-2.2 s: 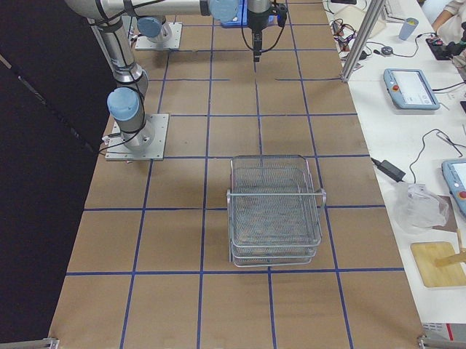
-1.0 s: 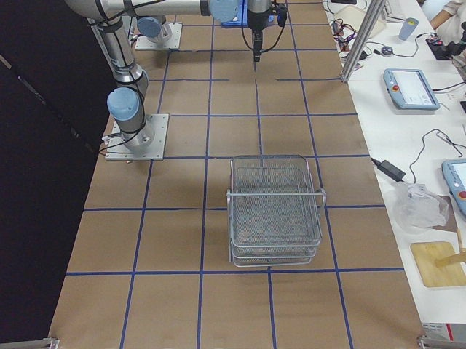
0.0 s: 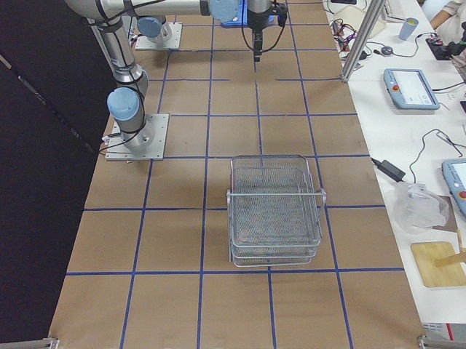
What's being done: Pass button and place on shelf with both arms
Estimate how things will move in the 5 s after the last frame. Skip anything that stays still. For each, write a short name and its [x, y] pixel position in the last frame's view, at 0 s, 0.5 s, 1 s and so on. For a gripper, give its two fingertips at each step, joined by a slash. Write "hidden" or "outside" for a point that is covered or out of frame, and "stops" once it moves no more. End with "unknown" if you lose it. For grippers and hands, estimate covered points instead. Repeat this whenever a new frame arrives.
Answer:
robot's left gripper: outside outside outside outside outside outside outside [248, 2]/[261, 2] [248, 8]/[262, 8] [249, 12]/[263, 11] [249, 14]/[262, 14]

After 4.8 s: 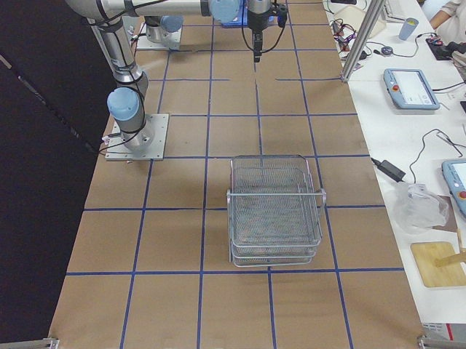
robot's left gripper: [249, 13]/[262, 13] [250, 15]/[260, 15] [251, 15]/[257, 15] [254, 11]/[260, 11] [262, 6]/[269, 6] [262, 13]/[270, 14] [260, 25]/[268, 26] [257, 31]/[265, 32] [254, 34]/[262, 35] stops
robot's right gripper: [256, 47]/[257, 62] [256, 47]/[257, 62] [256, 47]/[256, 62] [256, 47]/[256, 61] [255, 42]/[257, 58] [251, 38]/[257, 53] [240, 38]/[256, 49] [236, 43]/[257, 47] [239, 41]/[261, 42] [246, 37]/[267, 38] [244, 38]/[264, 40]

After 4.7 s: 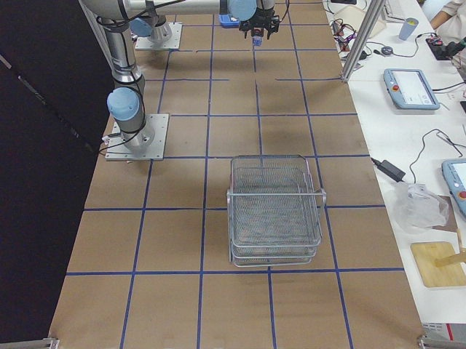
red push button with blue base: [257, 37] [257, 37] [257, 36] [256, 36] [259, 37] [261, 39] [265, 59] [271, 99] [277, 139] [274, 159] [268, 172]
robot's left gripper: [253, 36]/[262, 37] [253, 35]/[262, 36] [253, 35]/[262, 35] [253, 34]/[262, 35] [253, 32]/[262, 33] [250, 29]/[266, 30] [256, 19]/[275, 18] [259, 12]/[278, 10] outside outside outside
robot's right gripper: [246, 37]/[266, 39] [243, 38]/[264, 40] [247, 39]/[261, 40] [251, 39]/[260, 39] [252, 39]/[261, 39] [254, 39]/[263, 39] [262, 53]/[272, 53] [278, 92]/[288, 93] [274, 144]/[285, 145] [265, 179]/[276, 179] [260, 179]/[274, 181]

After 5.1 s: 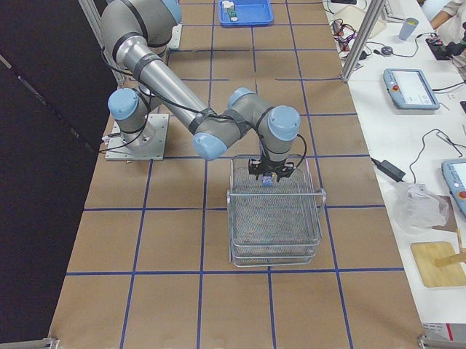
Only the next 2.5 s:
robot's right gripper: [258, 178]/[275, 180] [255, 150]/[278, 154] [254, 90]/[275, 97] [252, 49]/[270, 57] [259, 45]/[269, 58] [260, 46]/[262, 61]

